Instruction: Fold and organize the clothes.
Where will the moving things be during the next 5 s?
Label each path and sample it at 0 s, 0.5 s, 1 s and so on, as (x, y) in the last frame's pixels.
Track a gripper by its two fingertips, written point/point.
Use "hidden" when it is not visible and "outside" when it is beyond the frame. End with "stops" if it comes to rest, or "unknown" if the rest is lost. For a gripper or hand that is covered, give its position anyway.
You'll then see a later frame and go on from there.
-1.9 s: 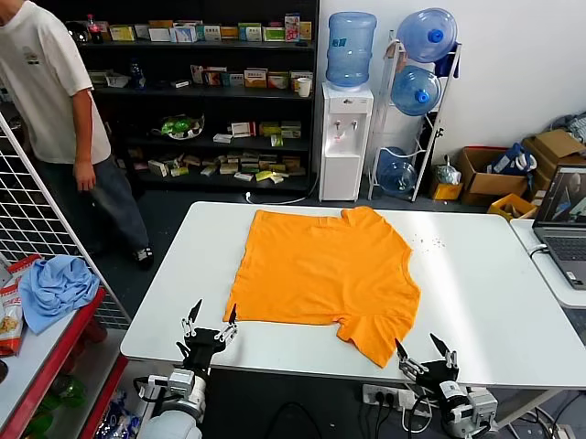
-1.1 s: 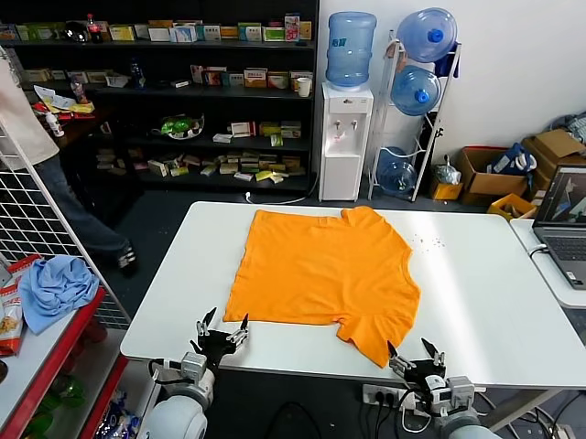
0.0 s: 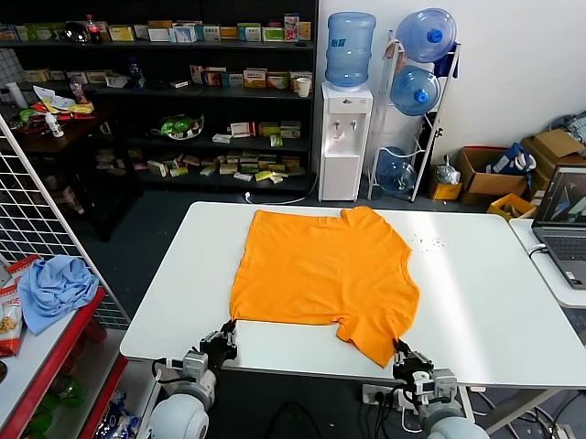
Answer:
orange T-shirt: (331, 275) (332, 278) (337, 294) (335, 282) (336, 273) (337, 272) (337, 272) (335, 276) (333, 282) (331, 287) (331, 292)
robot's left gripper: (231, 321)/(234, 322) (228, 321)/(230, 322) (226, 329)/(228, 329) (231, 311)/(233, 312) (235, 286)/(237, 286) (240, 283)/(251, 286) (228, 296)/(255, 303) (236, 303)/(247, 306) (238, 310)/(240, 310) (234, 323)/(236, 323) (224, 321)/(238, 325)
robot's right gripper: (399, 342)/(396, 342) (411, 343)/(409, 343) (429, 354)/(426, 355) (428, 318)/(425, 319) (428, 283)/(425, 284) (438, 289)/(419, 293) (443, 311)/(414, 317) (434, 324)/(424, 326) (433, 331)/(430, 331) (432, 349)/(430, 350) (441, 346)/(422, 351)

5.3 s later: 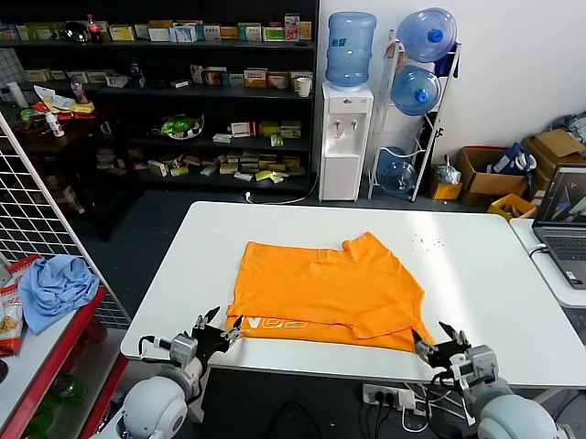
orange T-shirt: (331, 295) (331, 295) (331, 295) (331, 295) (328, 294) (328, 294) (327, 295) (326, 302) (326, 311) stops
robot's left gripper: (219, 308)/(244, 316) (228, 267)/(258, 276) (238, 238)/(266, 244) (233, 241)/(260, 246) (232, 245)/(249, 247) (245, 245)/(247, 245) (241, 247)/(242, 247) (231, 260)/(233, 260) (240, 286)/(242, 286) (225, 291)/(245, 294) (229, 299)/(246, 301)
robot's right gripper: (443, 318)/(412, 324) (441, 277)/(409, 281) (424, 252)/(396, 253) (409, 254)/(383, 254) (393, 256)/(380, 256) (384, 253)/(382, 253) (396, 248)/(394, 248) (417, 271)/(414, 272) (420, 308)/(413, 309) (432, 305)/(405, 311) (434, 305)/(400, 313)

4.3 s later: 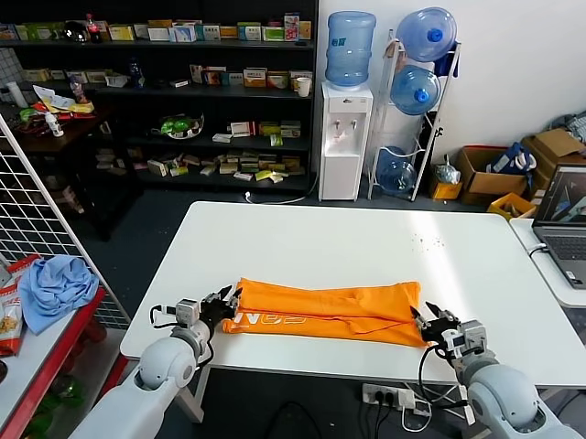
orange T-shirt: (325, 313) (324, 313) (324, 313) (303, 311) (247, 303) (267, 304) (276, 305) (284, 306) (293, 307) stops
robot's left gripper: (231, 287)/(244, 289) (224, 296)/(247, 298) (237, 302)/(243, 303) (219, 293)/(221, 294) (163, 276)/(166, 276) (208, 279)/(211, 279) (274, 280)/(276, 280) (322, 292)/(329, 293) (325, 286)/(351, 289) (268, 282)/(299, 286) (231, 291)/(259, 293)
robot's right gripper: (429, 306)/(410, 310) (435, 305)/(401, 312) (434, 306)/(399, 314) (435, 304)/(400, 310) (438, 295)/(403, 301) (449, 290)/(412, 295) (452, 291)/(415, 295) (451, 288)/(414, 292) (448, 289)/(411, 293) (446, 292)/(410, 297) (448, 293)/(412, 298)

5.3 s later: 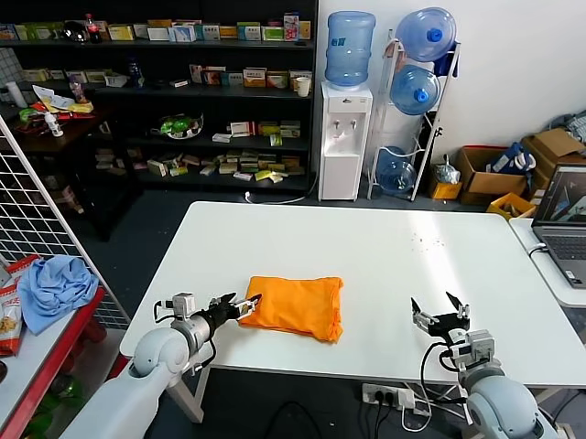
orange T-shirt: (293, 307) (293, 307) (288, 307) (275, 305) (202, 290) (132, 272) (129, 272) (145, 276) (181, 282) (246, 291) (295, 294)
robot's left gripper: (234, 294)/(261, 296) (242, 299)/(267, 300) (255, 299)/(263, 299) (241, 297)/(243, 297) (168, 278)/(171, 278) (92, 253)/(95, 253) (89, 248)/(92, 249) (142, 260)/(145, 261) (208, 275)/(211, 276) (284, 290)/(286, 290) (335, 279)/(344, 281)
robot's right gripper: (449, 295)/(413, 300) (447, 293)/(411, 299) (445, 294)/(410, 299) (442, 290)/(406, 296) (434, 283)/(399, 289) (428, 279)/(394, 286) (429, 281)/(394, 287) (434, 285)/(399, 291) (441, 287)/(406, 293) (449, 290)/(413, 295) (451, 291)/(415, 296)

